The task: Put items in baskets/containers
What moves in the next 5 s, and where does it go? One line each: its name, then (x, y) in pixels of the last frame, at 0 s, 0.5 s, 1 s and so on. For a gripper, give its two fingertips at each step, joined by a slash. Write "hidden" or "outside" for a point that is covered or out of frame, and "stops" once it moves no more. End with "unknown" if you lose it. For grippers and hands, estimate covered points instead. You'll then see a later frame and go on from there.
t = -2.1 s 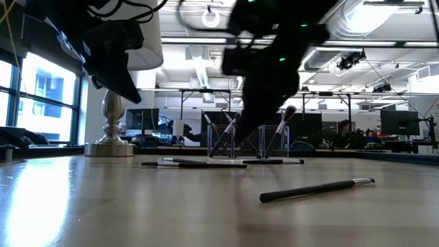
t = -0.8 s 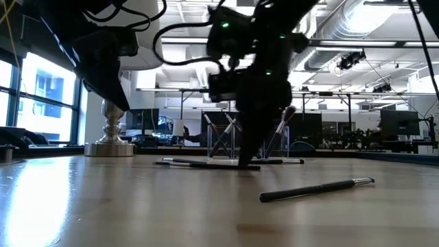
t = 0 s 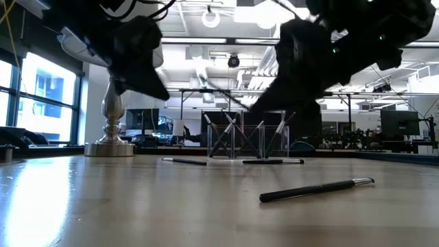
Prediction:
black spoolie brush: (227, 95) (224, 39) (226, 7) hidden (232, 167) stops
robot's left gripper: (170, 98)/(171, 96) (205, 55)/(212, 32) (211, 14)/outside (212, 14)/outside (213, 23)/outside (214, 61)/(221, 43) (244, 100)/(248, 92) (271, 142)/(277, 141) (254, 175)/(255, 178) (244, 167)/(244, 167) (263, 117)/(263, 117)
robot's right gripper: (252, 110)/(252, 110) (233, 51)/(233, 51) (232, 9)/(232, 9) (216, 7)/(216, 7) (217, 29)/(217, 29) (291, 97)/(291, 97) (343, 120)/(343, 120) (390, 140)/(390, 140) (419, 141)/(419, 141) (412, 139)/(412, 139) (415, 138)/(415, 138)

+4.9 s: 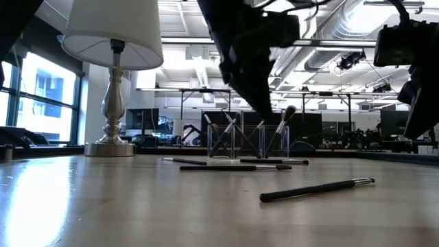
black spoolie brush: (235, 167) (235, 167) (235, 167) (235, 167) (235, 167) (244, 160) (267, 123) (254, 96) (267, 83) (280, 69) (285, 89)
robot's left gripper: (268, 119)/(268, 119) (263, 126)/(263, 126) (289, 119)/(292, 117) (285, 143)/(290, 142) (276, 174)/(280, 176) (278, 179)/(278, 179) (311, 105)/(311, 105) (284, 70)/(284, 70) (248, 50)/(248, 50) (275, 47)/(275, 47) (290, 63)/(290, 63)
robot's right gripper: (412, 138)/(412, 138) (425, 133)/(425, 133) (423, 130)/(423, 130) (418, 130)/(418, 130) (419, 131)/(419, 131) (419, 130)/(419, 130) (421, 131)/(421, 131) (426, 133)/(426, 133) (403, 132)/(403, 132) (386, 134)/(386, 134) (390, 135)/(390, 135)

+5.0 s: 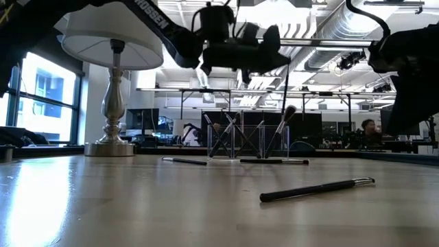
black spoolie brush: (285, 89) (281, 104) (282, 114) (282, 124) (283, 128) stops
robot's left gripper: (290, 63)/(290, 63) (290, 79)/(290, 79) (289, 79)/(292, 77) (282, 56)/(288, 52) (261, 63)/(268, 59) (186, 109)/(186, 109) (88, 136)/(88, 136) (85, 103)/(85, 103) (100, 87)/(100, 87) (113, 85)/(113, 85) (118, 86)/(118, 86)
robot's right gripper: (390, 135)/(390, 135) (387, 135)/(387, 135) (387, 135)/(387, 135) (387, 135)/(387, 135) (390, 136)/(390, 136) (380, 130)/(380, 130) (329, 68)/(329, 68) (365, 114)/(365, 114) (394, 161)/(393, 161) (410, 184)/(394, 181) (386, 177)/(357, 170)

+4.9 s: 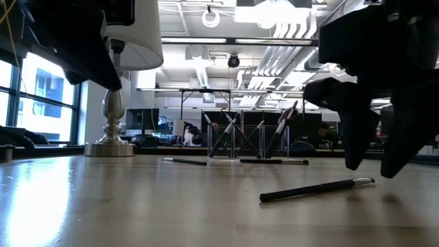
black short-bristled makeup brush: (317, 189) (313, 189) (299, 169) (285, 150) (268, 127) (252, 103) (252, 99) (228, 114) hidden hidden hidden
robot's left gripper: (118, 86)/(118, 86) (119, 86)/(119, 86) (158, 58)/(159, 53) (197, 74)/(199, 54) (237, 107)/(243, 100) (237, 121)/(241, 115) (236, 118)/(237, 117) (216, 130)/(216, 130) (222, 57)/(222, 57) outside outside
robot's right gripper: (386, 177)/(354, 170) (392, 207)/(383, 204) (362, 154)/(361, 154) (345, 143)/(345, 143) (338, 137)/(338, 137) (316, 111)/(316, 111) (319, 110)/(319, 110) (347, 85)/(338, 92) (375, 50)/(373, 62) outside outside

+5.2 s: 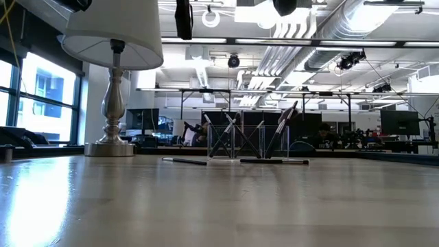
black short-bristled makeup brush: hidden hidden (295, 53) (278, 91) (257, 110) (237, 122) (220, 133) stops
robot's left gripper: outside outside (206, 39)/(211, 26) (183, 88)/(190, 82) (189, 91)/(196, 86) (188, 94)/(195, 88) (188, 94)/(196, 88) (187, 94)/(195, 89) (171, 111)/(173, 112) (156, 147)/(164, 148) (163, 147)/(173, 145)
robot's right gripper: outside outside (272, 29)/(272, 29) (255, 80)/(256, 80) (233, 94)/(233, 94) (215, 97)/(215, 98) (213, 105)/(214, 107) (248, 85)/(250, 87) (274, 85)/(274, 86) (286, 104)/(286, 104) (280, 103)/(280, 103)

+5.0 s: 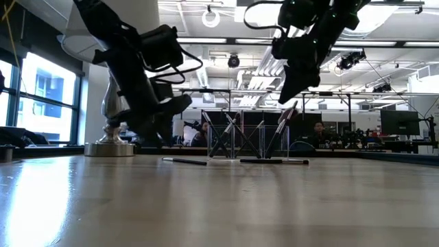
black makeup brush with long silver ferrule: (184, 161) (185, 162) (187, 163) (189, 163) (189, 163) (189, 163) (191, 164) (188, 165) (188, 166) (212, 157) (231, 134)
robot's left gripper: (163, 147)/(173, 145) (157, 165)/(167, 165) (159, 166)/(169, 165) (145, 159)/(150, 161) (147, 158)/(148, 159) (149, 167)/(148, 168) (141, 175)/(140, 175) (127, 174)/(127, 174) (139, 169)/(139, 169) (172, 167)/(172, 167) (192, 136)/(192, 136)
robot's right gripper: (280, 103)/(280, 103) (277, 101)/(277, 101) (270, 97)/(270, 97) (265, 93)/(266, 93) (264, 90)/(264, 91) (264, 90)/(264, 90) (264, 90)/(264, 91) (282, 104)/(282, 104) (272, 139)/(271, 137) (254, 140)/(250, 136) (253, 135)/(246, 124)

